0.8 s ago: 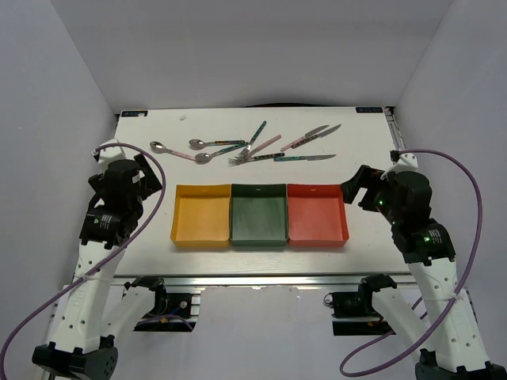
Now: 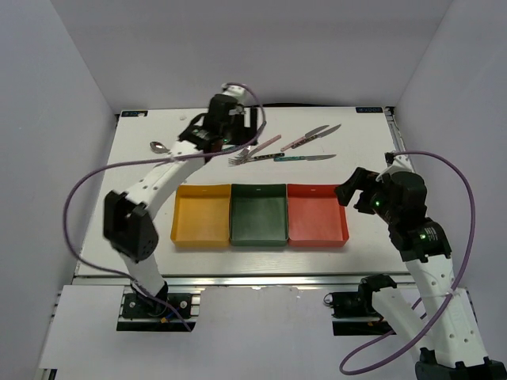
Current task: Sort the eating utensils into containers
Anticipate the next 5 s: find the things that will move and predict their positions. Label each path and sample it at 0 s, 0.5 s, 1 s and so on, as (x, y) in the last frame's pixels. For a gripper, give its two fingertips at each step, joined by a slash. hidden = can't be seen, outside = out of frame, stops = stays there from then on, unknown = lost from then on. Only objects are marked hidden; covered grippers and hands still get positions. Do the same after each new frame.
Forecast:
knife with teal handle: (305, 158) (305, 158) (305, 158) (305, 158) (303, 158) (301, 159) (310, 144) (322, 166) (320, 197) (316, 215) (316, 219)
robot's left gripper: (231, 133)/(256, 136) (285, 152)/(294, 159) (289, 151)/(297, 159) (291, 154)/(300, 163) (298, 160)/(300, 162) (296, 161)/(298, 163) (306, 146)/(307, 147) (316, 166)/(318, 168) (305, 209)/(307, 211) (305, 209)/(314, 216) (298, 179)/(319, 191)
robot's right gripper: (336, 188)/(360, 193) (333, 198)/(357, 202) (333, 205)/(357, 208) (333, 209)/(357, 210) (332, 209)/(356, 210) (332, 209)/(356, 211) (332, 209)/(356, 210) (337, 200)/(362, 201) (339, 201)/(365, 202) stops

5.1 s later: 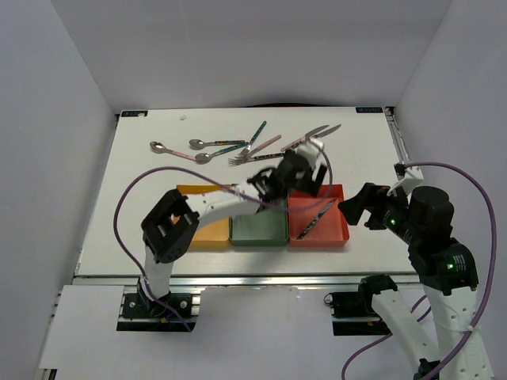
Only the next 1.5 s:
robot's left gripper: (298, 170)/(320, 181) (296, 146)/(312, 156) (290, 137)/(306, 145) (292, 140)/(305, 146)
robot's right gripper: (340, 203)/(365, 204) (333, 209)/(357, 208) (330, 214)/(352, 214) (328, 215)/(350, 216)

